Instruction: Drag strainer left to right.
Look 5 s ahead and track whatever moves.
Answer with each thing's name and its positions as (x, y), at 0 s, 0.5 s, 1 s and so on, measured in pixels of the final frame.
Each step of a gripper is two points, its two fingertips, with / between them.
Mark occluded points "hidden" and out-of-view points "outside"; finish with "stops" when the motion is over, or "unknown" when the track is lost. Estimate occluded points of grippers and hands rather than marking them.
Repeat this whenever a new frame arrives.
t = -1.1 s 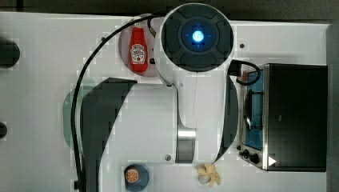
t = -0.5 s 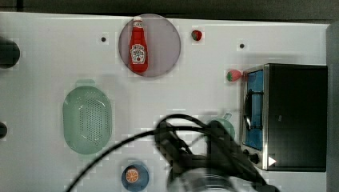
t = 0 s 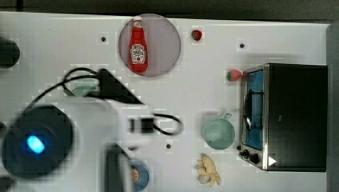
green oval strainer: (87, 120) (87, 120) (87, 120) (87, 120) (87, 120) (91, 118) (97, 117) (113, 117) (130, 117) (147, 118) (159, 118)
robot gripper: (69, 95)/(105, 74) (68, 102)/(95, 89) (68, 108)/(85, 104) (77, 111)/(87, 111) (91, 112)/(97, 112) (100, 110)/(106, 110) (110, 110)/(115, 110) (126, 111)/(131, 111) (143, 111)/(149, 111) (161, 110)/(166, 110) (169, 111)/(176, 111)

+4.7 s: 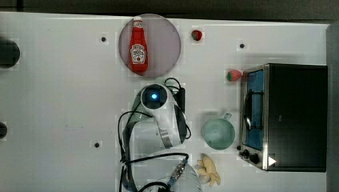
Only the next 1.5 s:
green oval strainer: (155, 118) (163, 118) (171, 119) (179, 120)
robot gripper: (168, 110)/(174, 110) (170, 111)/(177, 111) (171, 112)/(181, 112) (173, 112)/(184, 112)

